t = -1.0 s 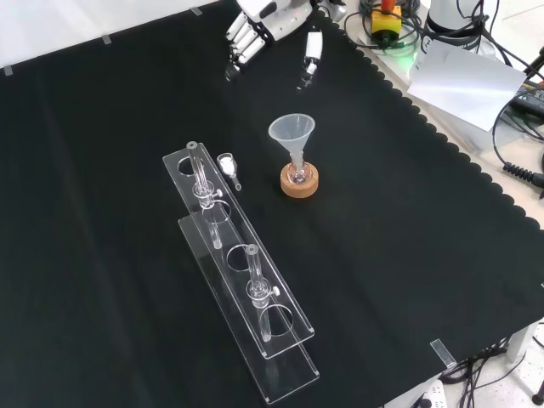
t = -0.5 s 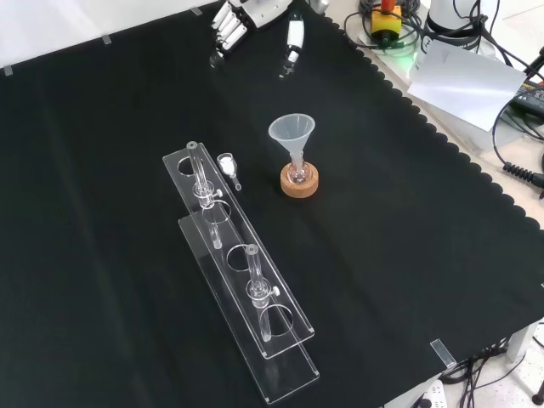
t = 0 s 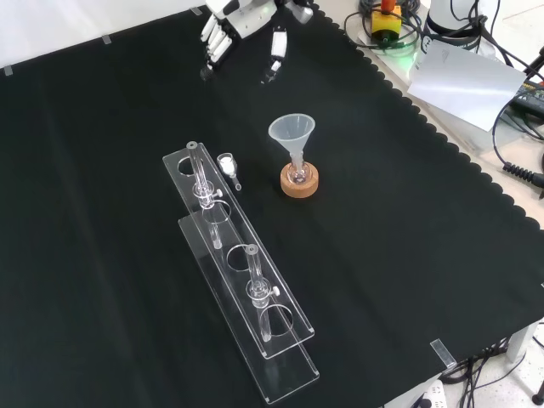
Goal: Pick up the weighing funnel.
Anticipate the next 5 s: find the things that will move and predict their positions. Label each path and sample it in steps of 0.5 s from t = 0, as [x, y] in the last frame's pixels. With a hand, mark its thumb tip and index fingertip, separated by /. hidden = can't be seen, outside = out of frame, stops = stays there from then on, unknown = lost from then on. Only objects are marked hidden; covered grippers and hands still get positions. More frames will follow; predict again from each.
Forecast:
white five-fingered robot hand: [264, 82]/[205, 76] [251, 105]/[195, 104] [251, 120]/[197, 121] [251, 136]/[199, 138] [251, 151]/[201, 155] [253, 155]/[204, 158] [254, 159]/[207, 160] [251, 162]/[208, 163] [247, 164]/[209, 164] stops

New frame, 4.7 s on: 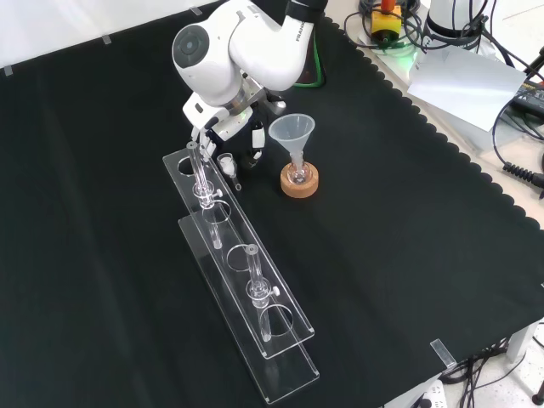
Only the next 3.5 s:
small glass weighing funnel with white powder: [229, 168] [229, 168] [229, 168] [227, 164] [225, 156] [219, 134] [218, 110] [222, 91]
white five-fingered robot hand: [246, 166]/[212, 167] [245, 166]/[213, 167] [241, 166]/[215, 167] [239, 162]/[214, 162] [237, 154]/[211, 154] [232, 131]/[204, 131] [231, 108]/[203, 108] [236, 89]/[207, 89]

